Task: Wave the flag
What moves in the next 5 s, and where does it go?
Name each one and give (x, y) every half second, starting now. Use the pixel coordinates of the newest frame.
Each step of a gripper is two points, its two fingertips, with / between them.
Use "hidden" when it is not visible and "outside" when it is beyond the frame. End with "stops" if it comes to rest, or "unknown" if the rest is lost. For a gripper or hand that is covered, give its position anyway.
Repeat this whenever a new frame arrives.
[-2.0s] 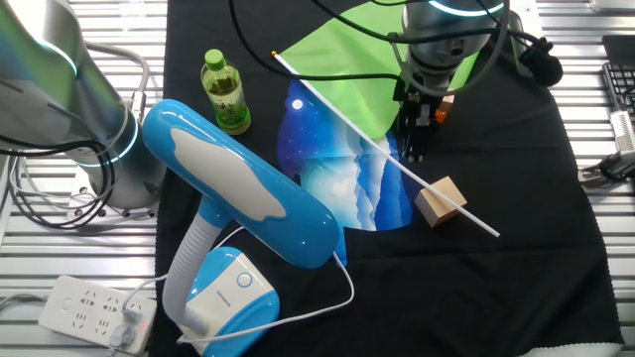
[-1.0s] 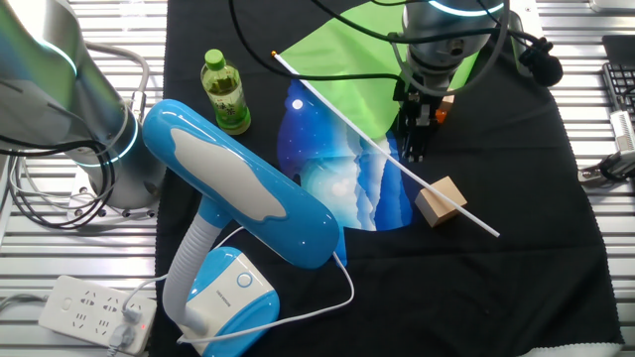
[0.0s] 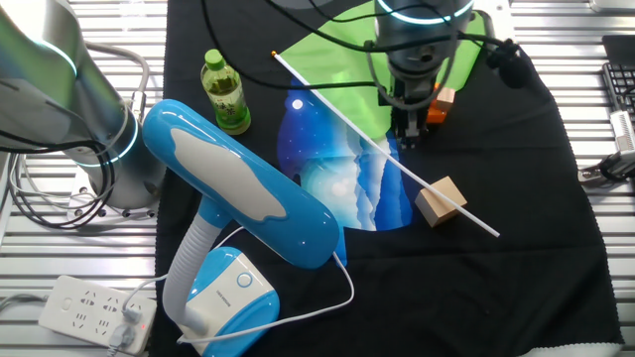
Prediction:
black two-finger gripper: (408, 148)/(407, 124) (408, 140)/(407, 117) (410, 142)/(409, 119) (411, 148)/(410, 125) (412, 153)/(411, 129) (413, 156)/(413, 132) (415, 159)/(416, 135) (413, 160)/(417, 137) (411, 163)/(418, 139) stops

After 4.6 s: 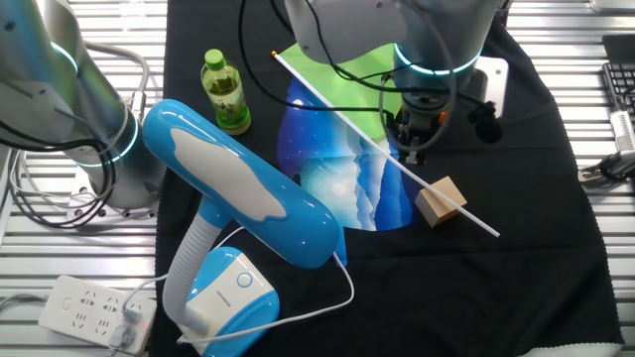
black two-finger gripper: (411, 164)/(419, 140) (409, 167)/(417, 143) (406, 171)/(415, 147) (405, 177)/(414, 152) (404, 181)/(413, 156) (404, 183)/(412, 158) (402, 186)/(410, 160) (401, 190)/(408, 163) stops

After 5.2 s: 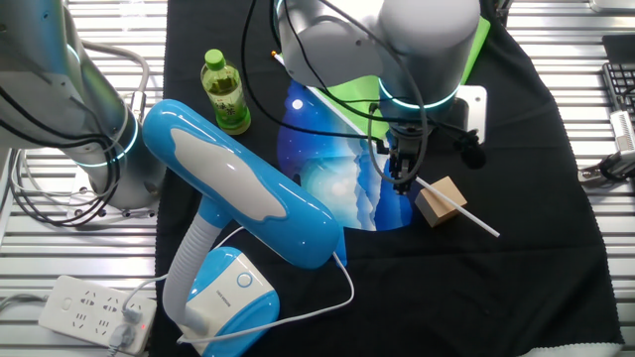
green flag with white pole: (380, 83) (380, 83) (378, 85) (354, 92) (327, 95) (325, 93) (328, 89) (328, 85) (327, 81) (326, 76) (325, 72)
black two-finger gripper: (400, 193)/(407, 166) (400, 193)/(407, 166) (400, 186)/(405, 170) (401, 179)/(403, 172) (401, 178)/(402, 172) (405, 178)/(406, 172) (414, 176)/(415, 170) (420, 172)/(421, 166) (424, 167)/(425, 161) (428, 162)/(429, 156) (432, 154)/(433, 148)

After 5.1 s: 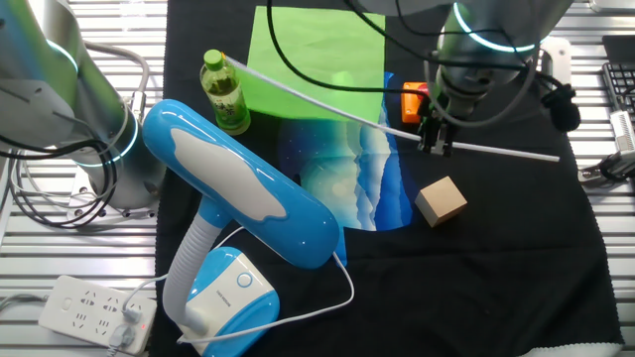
green flag with white pole: (324, 71) (325, 70) (325, 72) (326, 70) (326, 69) (325, 67) (323, 65) (322, 68) (322, 75) (320, 83) (319, 91)
black two-finger gripper: (433, 153)/(434, 147) (437, 151)/(438, 145) (435, 150)/(436, 144) (444, 143)/(445, 137) (449, 137)/(450, 131) (455, 131)/(456, 125) (459, 124)/(460, 118) (464, 120)/(465, 114) (468, 123)/(469, 117) (468, 130)/(469, 123) (469, 136)/(470, 129)

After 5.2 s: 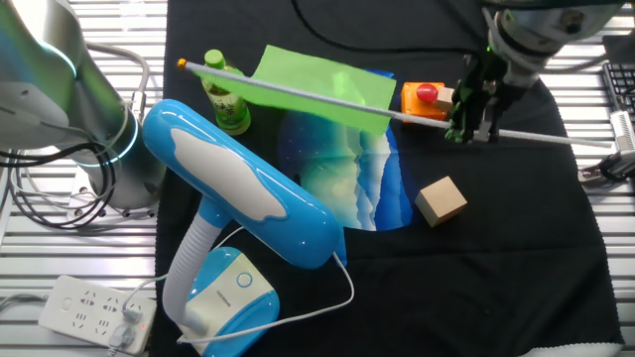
green flag with white pole: (319, 94) (314, 110) (318, 109) (323, 110) (320, 120) (324, 124) (328, 131) (327, 136) (325, 140) stops
black two-finger gripper: (469, 139)/(470, 132) (471, 128)/(472, 121) (471, 128)/(472, 121) (466, 136)/(467, 129) (472, 146)/(473, 139) (473, 151)/(474, 145) (472, 162)/(473, 156) (466, 169)/(467, 163) (459, 175)/(460, 169) (454, 182)/(455, 177) (450, 186)/(451, 180)

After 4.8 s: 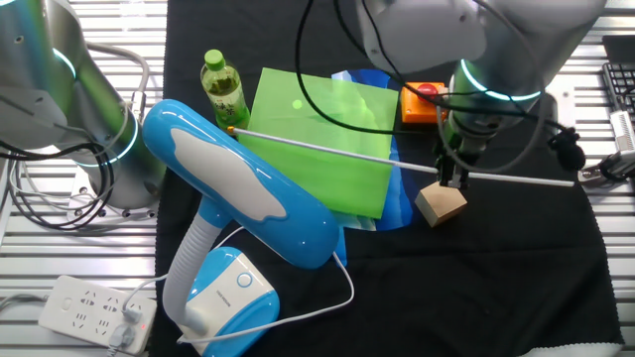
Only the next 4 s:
black two-finger gripper: (450, 185)/(451, 179) (449, 187)/(450, 181) (447, 189)/(448, 183) (446, 191)/(448, 181) (446, 194)/(450, 177) (446, 196)/(450, 172) (447, 189)/(451, 162) (449, 169)/(453, 142) (451, 159)/(455, 133)

